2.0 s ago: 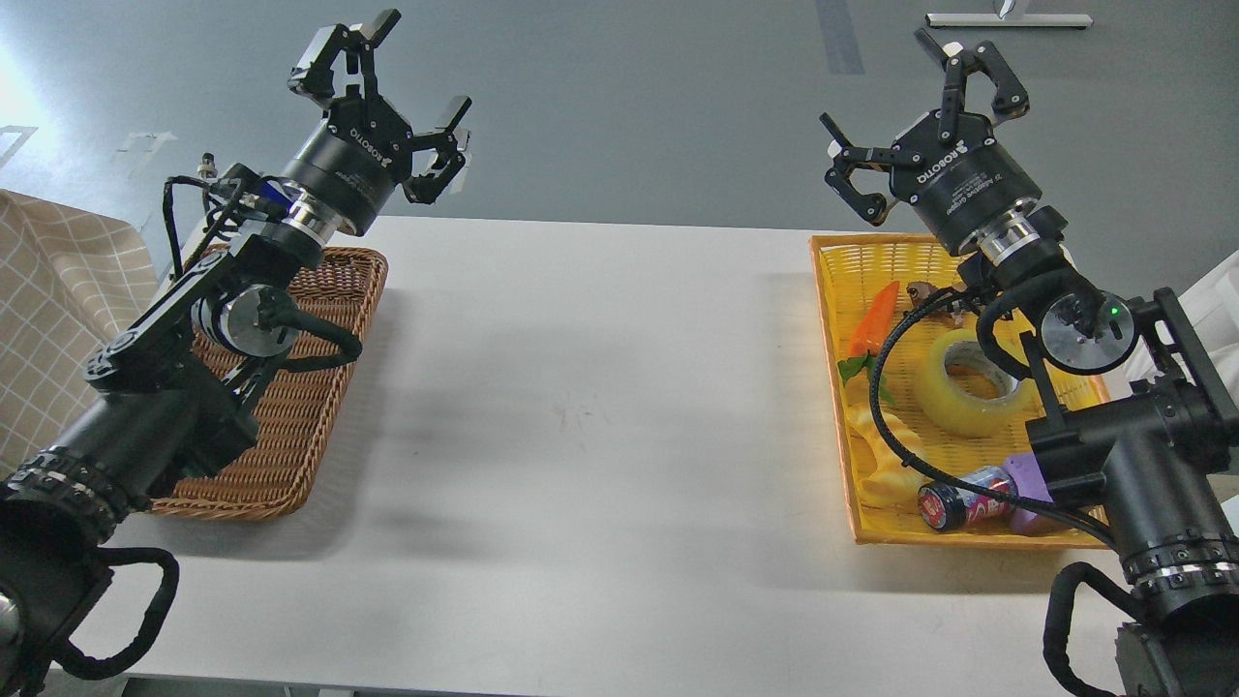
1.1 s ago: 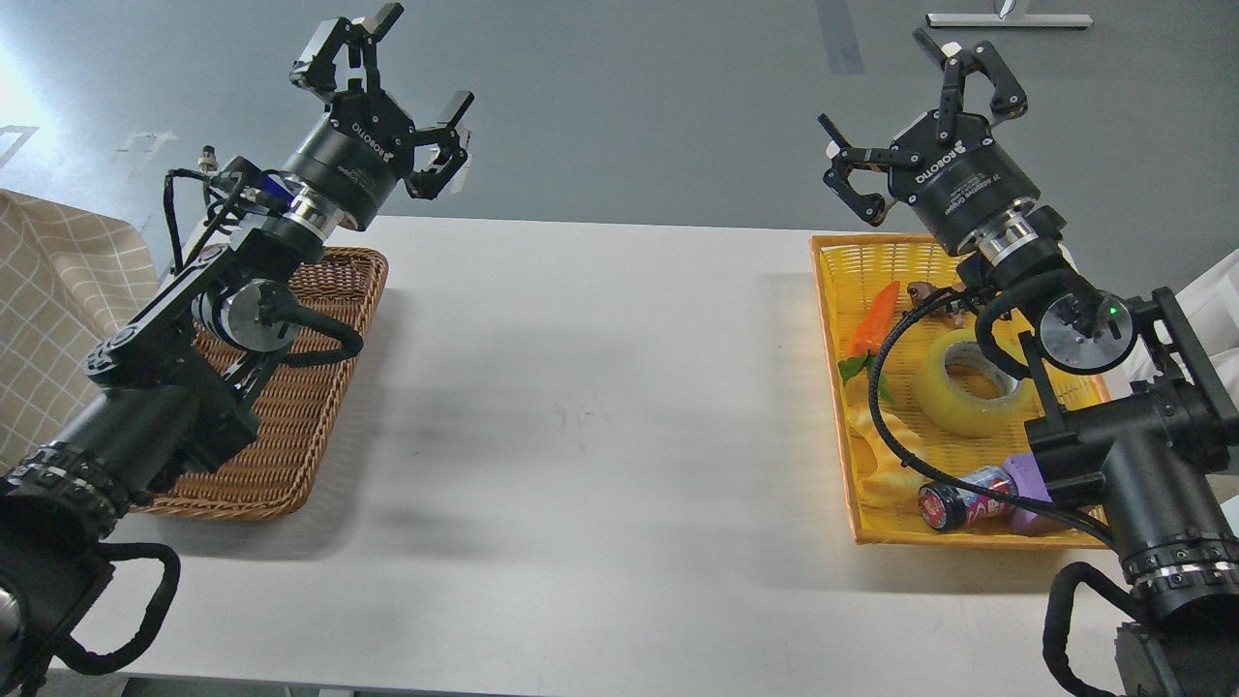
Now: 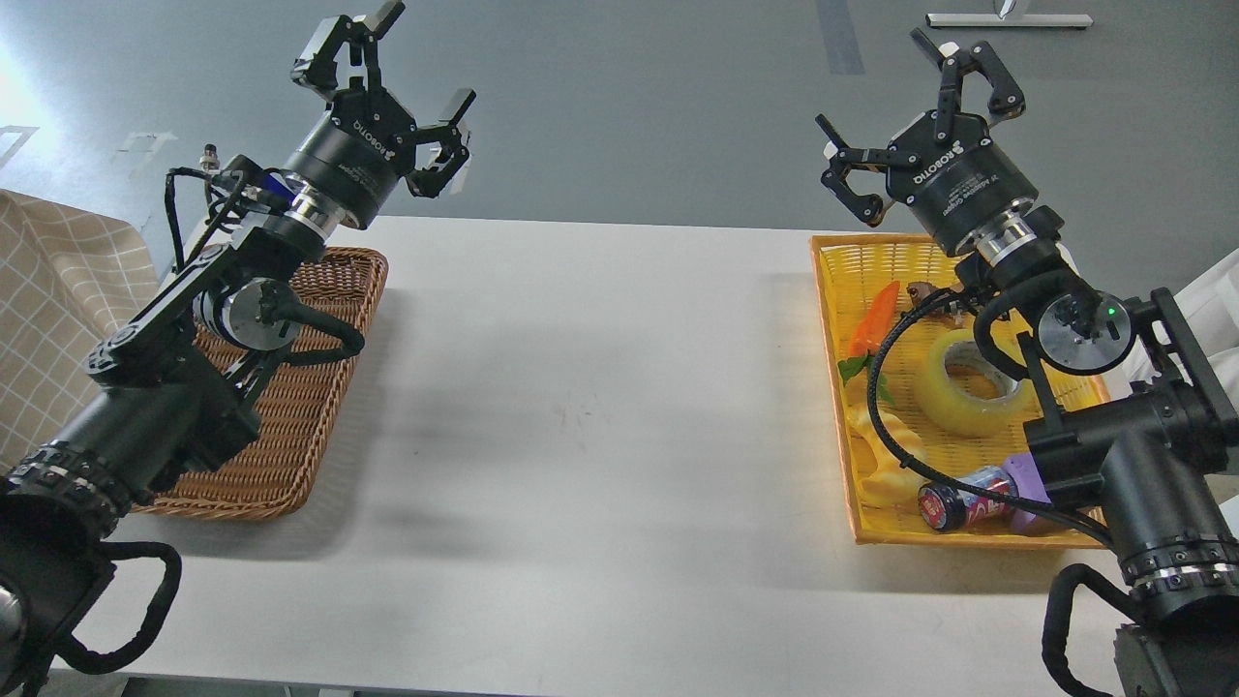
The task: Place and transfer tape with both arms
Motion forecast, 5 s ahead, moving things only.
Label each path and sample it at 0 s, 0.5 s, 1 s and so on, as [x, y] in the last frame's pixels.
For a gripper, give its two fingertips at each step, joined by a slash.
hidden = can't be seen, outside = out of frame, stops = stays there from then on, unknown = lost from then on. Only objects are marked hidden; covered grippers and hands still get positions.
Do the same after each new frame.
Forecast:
robot's right gripper: [917, 33]/[828, 109] [917, 33]/[828, 109] [917, 29]/[827, 106] [878, 37]/[797, 119] [897, 44]/[831, 139] [969, 63]/[939, 163] [962, 124]/[988, 193] [1016, 162]/[1069, 212] [1003, 296]/[1083, 305] [972, 335]/[1049, 326] [1026, 342]/[1105, 333]

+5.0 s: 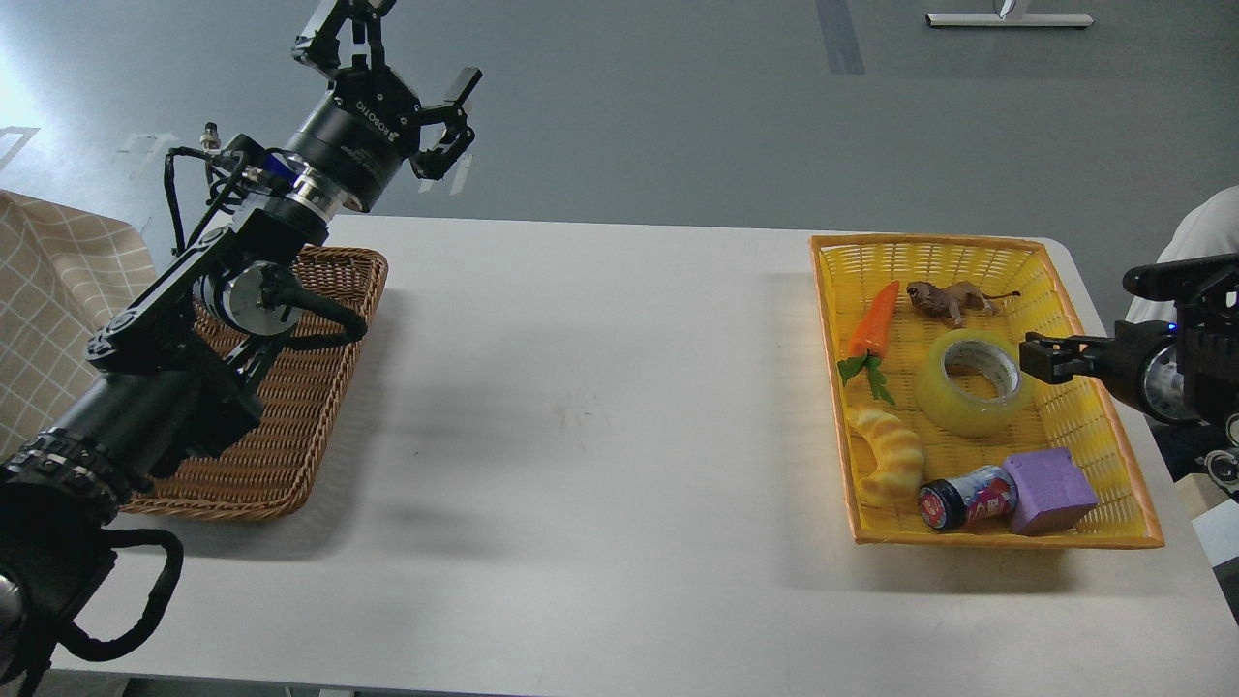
yellow tape roll: [972, 383] [972, 383] [970, 382] [967, 380] [975, 353] [937, 263] [892, 176] [713, 240] [633, 312] [628, 366] [640, 394]
robot's right gripper: [1027, 343]/[1105, 334] [1008, 356]/[1080, 353] [989, 371]/[1041, 371] [985, 381]/[1007, 382] [1003, 353]/[1003, 353] [1048, 233]/[1048, 233] [928, 167]/[928, 167] [736, 232]/[736, 232] [660, 304]/[662, 304] [654, 351]/[656, 351] [667, 379]/[671, 378]

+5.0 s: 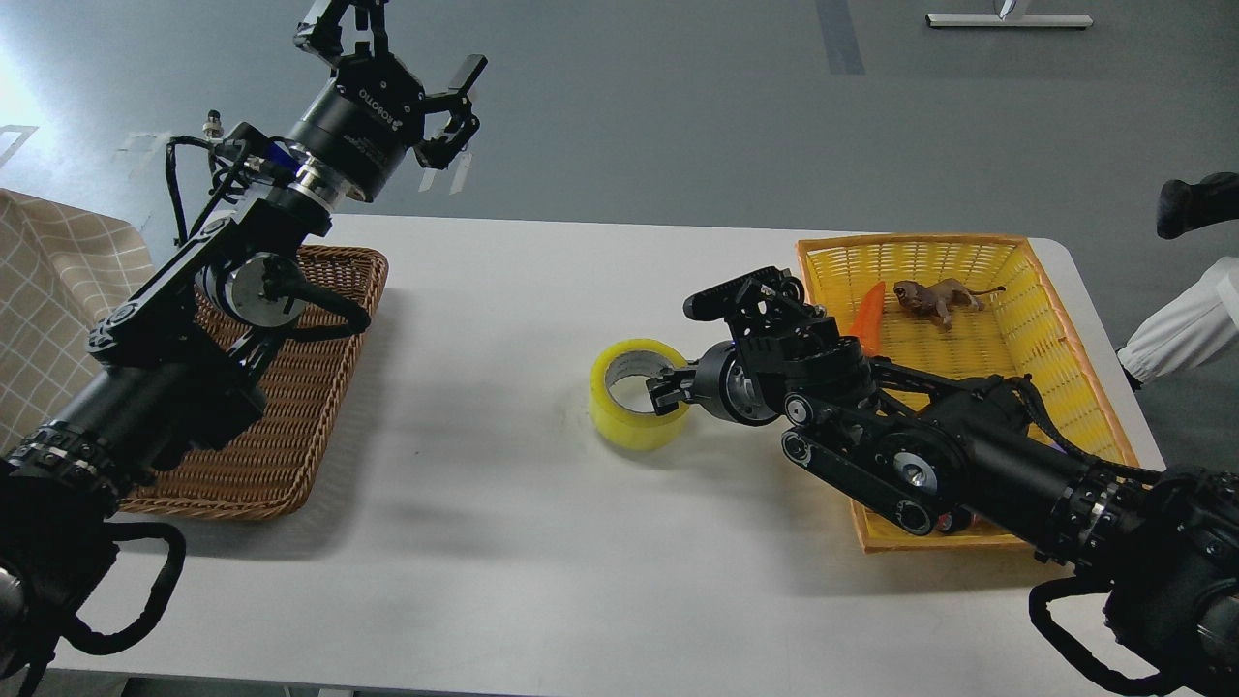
robot's left gripper: outside/[473, 53] outside/[473, 54] outside/[469, 52] outside/[471, 52] outside/[468, 53] outside/[465, 46] outside/[456, 43] outside/[451, 37] outside/[453, 30] outside/[518, 52] [580, 22]/[570, 95]
robot's right gripper: [667, 380]/[672, 378] [664, 389]/[690, 380] [644, 396]/[705, 374] [641, 368]/[705, 344] [710, 247]/[784, 234] [793, 145]/[861, 164] outside/[934, 53] outside/[1036, 19] outside/[1049, 15] outside/[1060, 41] [1183, 31]/[1048, 75]

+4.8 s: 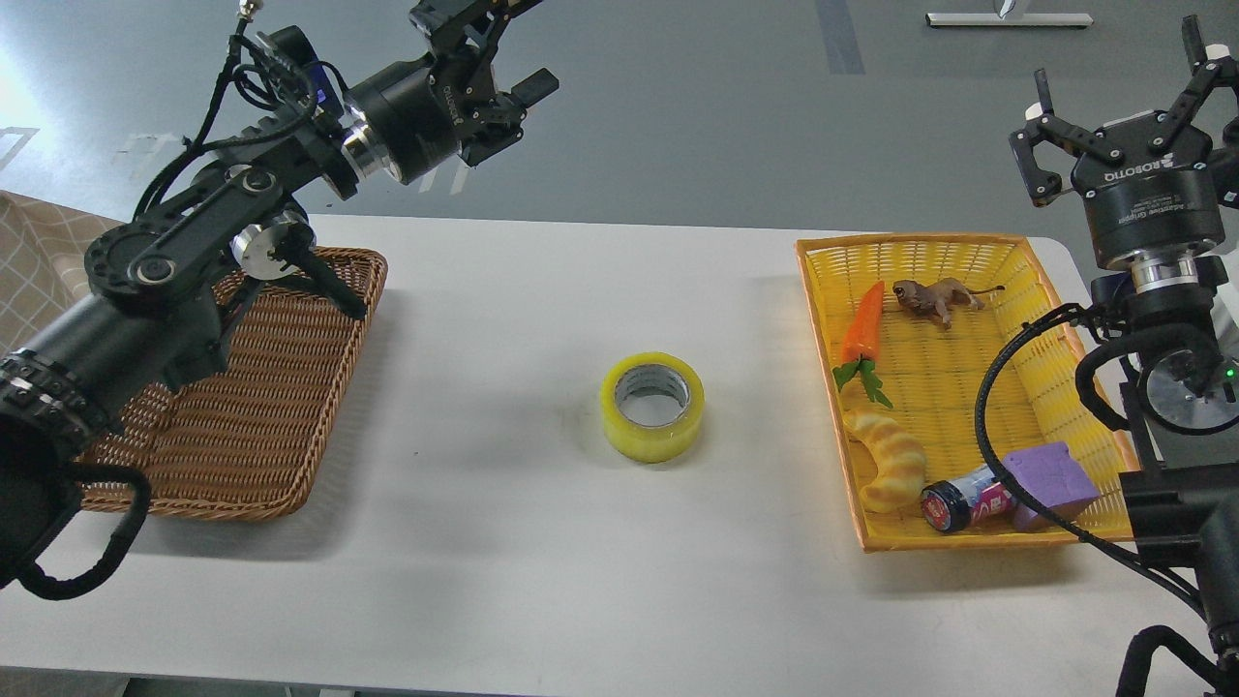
robot's left gripper: outside/[552, 74] [641, 86]/[597, 117] [672, 198]/[617, 195] [611, 258]/[550, 231] [630, 298]/[569, 262] [653, 351]/[596, 313] [667, 358]/[608, 321] [652, 373]/[593, 334] [647, 377]/[592, 341] [652, 389]/[600, 356] [616, 383]/[610, 379]
robot's right gripper: [1189, 22]/[1052, 68] [1172, 44]/[1040, 87] [1159, 79]/[1033, 119] [1151, 110]/[1029, 148] [1149, 118]/[1028, 155] [1134, 122]/[1016, 159] [1130, 124]/[1012, 160] [1129, 124]/[1011, 160] [1125, 132]/[1009, 167] stops

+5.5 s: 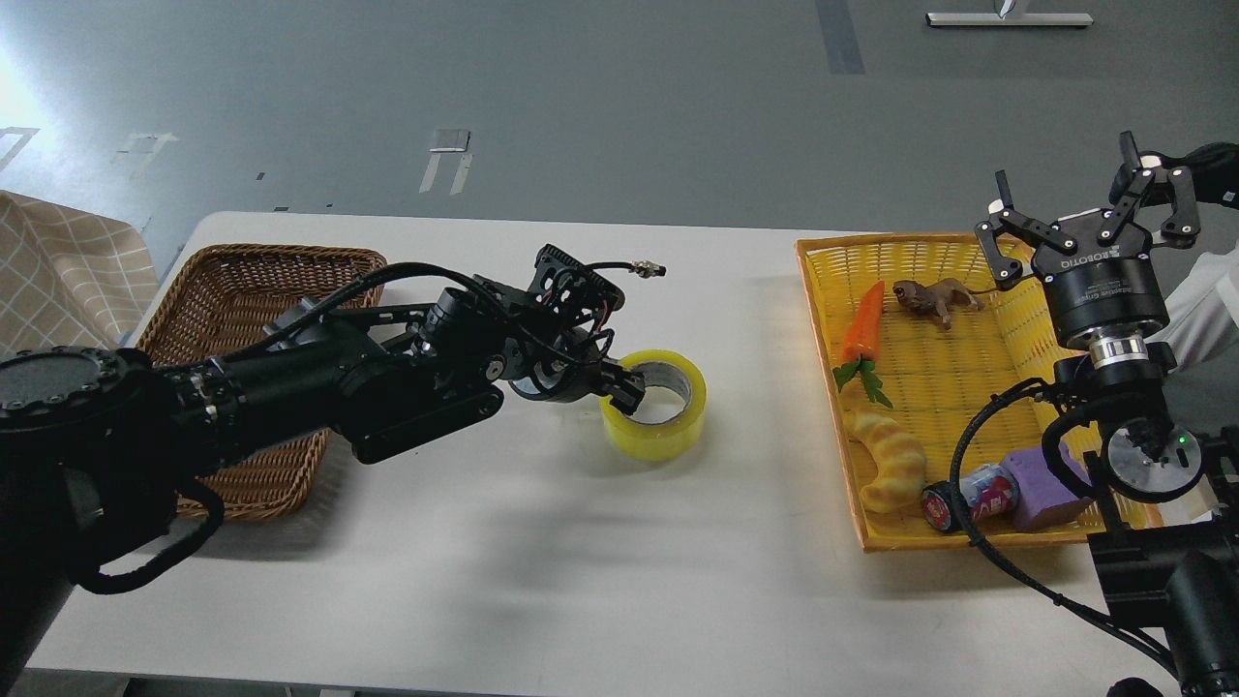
yellow tape roll: [654, 405] [623, 307] [535, 238] [397, 228] [297, 292] [197, 355] [216, 368] [237, 378] [243, 379] [250, 387] [250, 387]
robot's left gripper: [631, 381]/[631, 381] [612, 286]/[612, 286] [518, 205]/[518, 205] [345, 206]/[345, 206] [200, 266]/[200, 266] [162, 338]/[162, 338] [174, 356]/[174, 356] [204, 363]/[204, 363] [210, 364]/[208, 363] [238, 365]/[185, 358] [247, 306]/[188, 302]
robot's right gripper: [1127, 136]/[1011, 170] [1124, 132]/[1007, 165] [1113, 136]/[998, 169] [1099, 138]/[986, 171] [1080, 141]/[969, 174] stops

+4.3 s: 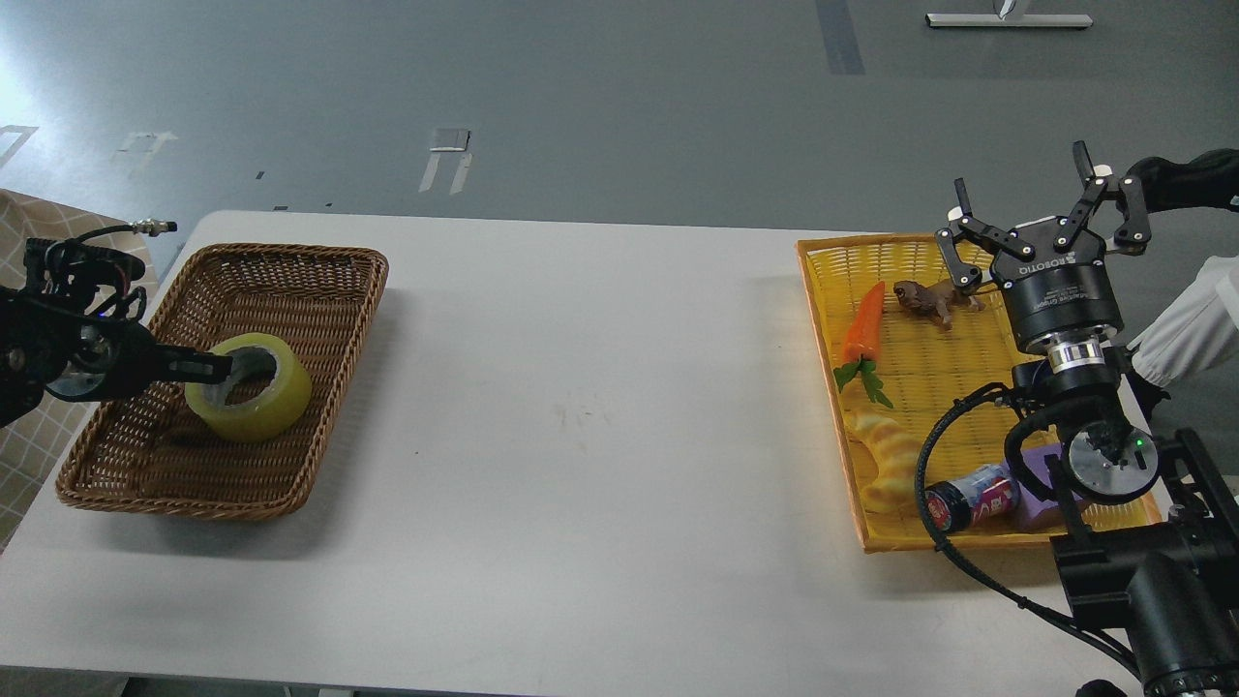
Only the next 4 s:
robot's left gripper: [236, 366]/[188, 360] [242, 348]/[185, 343] [281, 65]/[224, 99] outside outside outside/[505, 23] [468, 63]/[529, 141] [475, 70]/[532, 150] [451, 43]/[519, 120]
robot's right gripper: [1081, 146]/[970, 178] [1082, 144]/[971, 176] [1086, 133]/[973, 167] [1134, 66]/[1009, 110] outside/[976, 24] outside/[956, 19] [1009, 45]/[913, 115] [969, 46]/[874, 115] [972, 44]/[876, 112]

